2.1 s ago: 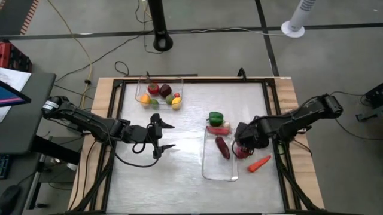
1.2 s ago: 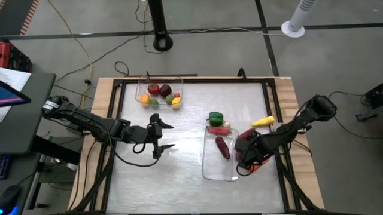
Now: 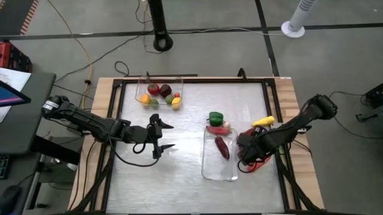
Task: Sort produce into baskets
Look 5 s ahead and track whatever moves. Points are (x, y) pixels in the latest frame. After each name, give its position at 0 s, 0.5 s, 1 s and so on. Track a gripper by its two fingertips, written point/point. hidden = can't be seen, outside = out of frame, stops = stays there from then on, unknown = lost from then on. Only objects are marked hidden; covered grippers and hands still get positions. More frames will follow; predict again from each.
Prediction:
clear plastic basket: (220, 155) (220, 155) (220, 155) (220, 155) (220, 155) (219, 152) (218, 149) (212, 145) (206, 140) stops
red bell pepper: hidden (233, 146) (222, 153) (211, 170) (211, 171) (213, 159) (214, 145) (212, 137) (208, 131) (203, 138) (203, 140)
slender maroon eggplant: (222, 148) (221, 148) (221, 147) (223, 146) (223, 146) (223, 145) (224, 144) (219, 143) (214, 142) stops
green bell pepper: (215, 119) (215, 119) (215, 119) (215, 119) (215, 119) (216, 119) (216, 118) (218, 115) (220, 110) stops
white garlic bulb: (227, 125) (227, 125) (227, 125) (227, 125) (227, 125) (227, 125) (227, 124) (229, 120) (232, 115) stops
bright red chili pepper: (218, 130) (218, 130) (218, 130) (218, 130) (218, 130) (218, 129) (218, 129) (221, 126) (224, 122) stops
robot's left gripper: (174, 128)/(175, 144) (174, 128)/(175, 144) (173, 128)/(175, 144) (173, 128)/(175, 144) (173, 128)/(175, 144) (173, 128)/(175, 144) (173, 128)/(175, 144) (173, 128)/(175, 144) (172, 131)/(173, 147) (178, 131)/(179, 146) (182, 137)/(181, 151)
robot's right gripper: (245, 150)/(250, 140) (235, 154)/(238, 143) (233, 151)/(237, 137) (246, 143)/(250, 131) (242, 140)/(245, 129) (243, 142)/(246, 131) (244, 142)/(246, 134) (241, 140)/(243, 132) (241, 139)/(244, 130) (243, 141)/(247, 129) (244, 141)/(247, 133)

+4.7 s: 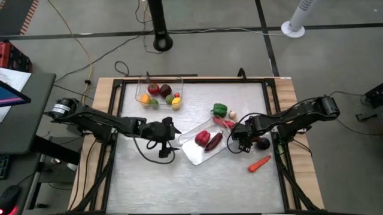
clear plastic basket: (206, 140) (206, 142) (207, 146) (207, 146) (206, 146) (206, 146) (210, 146) (214, 147) (218, 148) (221, 148) (221, 148)
red bell pepper: (202, 139) (203, 140) (202, 145) (202, 145) (202, 145) (197, 147) (201, 150) (205, 151) (209, 153) (212, 154) (212, 154)
dark red chili pepper: (250, 140) (250, 140) (250, 142) (240, 136) (227, 137) (220, 139) (220, 135) (221, 135) stops
robot's left gripper: (181, 133)/(180, 148) (183, 141)/(181, 155) (185, 158)/(179, 174) (181, 141)/(179, 157) (176, 143)/(174, 158) (177, 146)/(176, 161) (185, 156)/(183, 171) (199, 163)/(196, 178) (193, 165)/(186, 181) (185, 140)/(182, 156) (180, 125)/(179, 140)
robot's right gripper: (243, 142)/(248, 131) (244, 141)/(247, 135) (245, 143)/(246, 137) (244, 132)/(246, 126) (224, 140)/(225, 133) (216, 144)/(218, 133) (239, 150)/(243, 138) (247, 143)/(251, 133) (246, 129)/(252, 119) (229, 107)/(233, 97) (219, 112)/(222, 100)

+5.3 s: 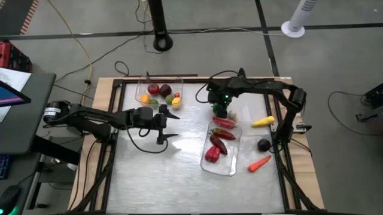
green bell pepper: (220, 110) (218, 108) (218, 110) (220, 131) (227, 144) stops
robot's left gripper: (180, 120)/(179, 134) (179, 118)/(179, 133) (174, 115)/(174, 130) (174, 116)/(174, 130) (174, 119)/(174, 133) stops
robot's right gripper: (218, 115)/(220, 103) (217, 112)/(218, 102) (214, 110)/(215, 99) (219, 137)/(221, 123) (227, 127)/(233, 113) (230, 103)/(240, 93) (230, 114)/(238, 107) (232, 117)/(240, 110) (236, 116)/(245, 110) (232, 119)/(241, 113) (233, 120)/(239, 115)

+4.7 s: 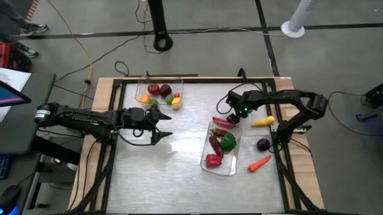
clear plastic basket: (221, 148) (221, 149) (221, 149) (221, 149) (221, 149) (220, 150) (218, 156) stops
red bell pepper: (213, 161) (213, 161) (213, 161) (213, 161) (213, 161) (212, 162) (210, 168) stops
slender maroon eggplant: (216, 146) (216, 146) (216, 146) (216, 146) (216, 146) (216, 148) (213, 153) stops
dark red chili pepper: (222, 133) (222, 134) (222, 134) (222, 134) (222, 134) (222, 135) (221, 140) stops
green bell pepper: (227, 142) (227, 143) (227, 143) (227, 143) (227, 143) (227, 144) (226, 150) stops
white garlic bulb: hidden hidden (230, 110) (226, 130) (215, 134) (215, 136) (213, 141) stops
robot's right gripper: (233, 121)/(241, 115) (231, 116)/(236, 112) (228, 116)/(232, 112) (226, 136)/(229, 128) (226, 123)/(232, 114) (228, 121)/(232, 113) (216, 131)/(217, 122) (221, 124)/(224, 115) (225, 130)/(227, 121) (226, 127)/(228, 122) (227, 121)/(229, 115)

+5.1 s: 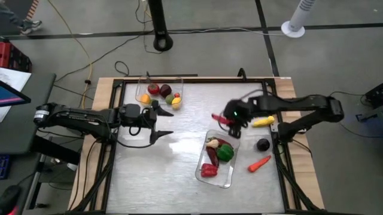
bright red chili pepper: (223, 120) (221, 141) stops
orange carrot: (259, 164) (259, 164) (261, 165) (264, 167) (264, 167) hidden hidden (216, 154) (214, 162) (214, 165) (214, 165)
robot's right gripper: (226, 127)/(228, 120) (233, 147)/(236, 136) (253, 165)/(255, 153) (257, 168)/(257, 157) (256, 168)/(257, 157) (260, 161)/(261, 155) (234, 152)/(236, 145) (230, 150)/(232, 138) (255, 151)/(259, 139) (257, 147)/(264, 134) (261, 149)/(265, 135)

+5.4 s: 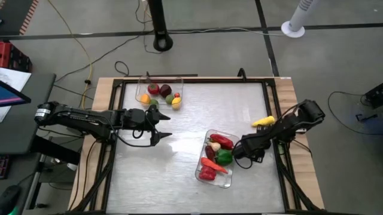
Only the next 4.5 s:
round dark purple vegetable: hidden hidden hidden hidden (227, 143) (224, 145) (212, 143) stops
robot's right gripper: (262, 148)/(265, 136) (257, 151)/(261, 140) (232, 156)/(236, 144) (238, 141)/(244, 128) (226, 150)/(229, 136) (232, 149)/(236, 133) (251, 135)/(256, 121) (257, 127)/(263, 115) (261, 125)/(266, 114) (262, 126)/(265, 117)

